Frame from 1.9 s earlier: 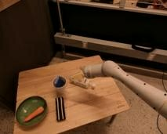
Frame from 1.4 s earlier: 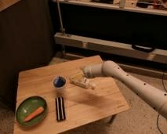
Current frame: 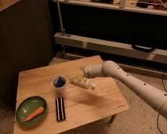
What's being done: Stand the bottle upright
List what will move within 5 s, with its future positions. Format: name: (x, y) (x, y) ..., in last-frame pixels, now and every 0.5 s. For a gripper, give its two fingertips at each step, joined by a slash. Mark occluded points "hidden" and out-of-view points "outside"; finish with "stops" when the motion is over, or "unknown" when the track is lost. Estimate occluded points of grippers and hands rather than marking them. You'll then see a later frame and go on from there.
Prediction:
robot's right gripper: (79, 69)/(70, 79) (84, 64)/(77, 76) (93, 58)/(87, 70) (91, 65)/(86, 78) (95, 74)/(90, 88) (95, 81)/(90, 94) (96, 82)/(89, 94) (96, 82)/(89, 94) (94, 80)/(89, 92) (93, 79)/(88, 92) (93, 80)/(89, 93)

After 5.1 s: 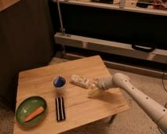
clear plastic bottle with white label: (82, 82) (81, 82) (82, 81) (85, 74) (87, 68) (87, 67) (85, 66) (79, 68) (77, 79) (85, 78) (89, 79)
robot's right gripper: (93, 81)/(89, 93) (92, 85)/(90, 90) (92, 84)/(90, 90) (96, 73)/(95, 78) (98, 65)/(98, 70) (98, 65)/(98, 70) (97, 64)/(96, 70) (91, 67)/(91, 73) (90, 74)/(90, 80) (97, 73)/(97, 78) (100, 72)/(101, 78)

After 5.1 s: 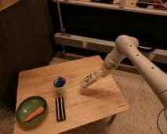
clear plastic bottle with white label: (90, 80) (91, 82) (92, 86) (94, 87) (96, 88) (99, 89) (102, 89) (104, 88) (104, 88) (108, 89) (105, 90)
robot's right gripper: (100, 72)/(101, 78) (101, 73)/(102, 79) (101, 78)/(102, 84) (103, 78)/(104, 84) (105, 78)/(107, 85) (107, 79)/(109, 85) (110, 79)/(112, 85) (112, 78)/(114, 84) (112, 76)/(115, 86) (111, 73)/(116, 88) (111, 73)/(115, 88)

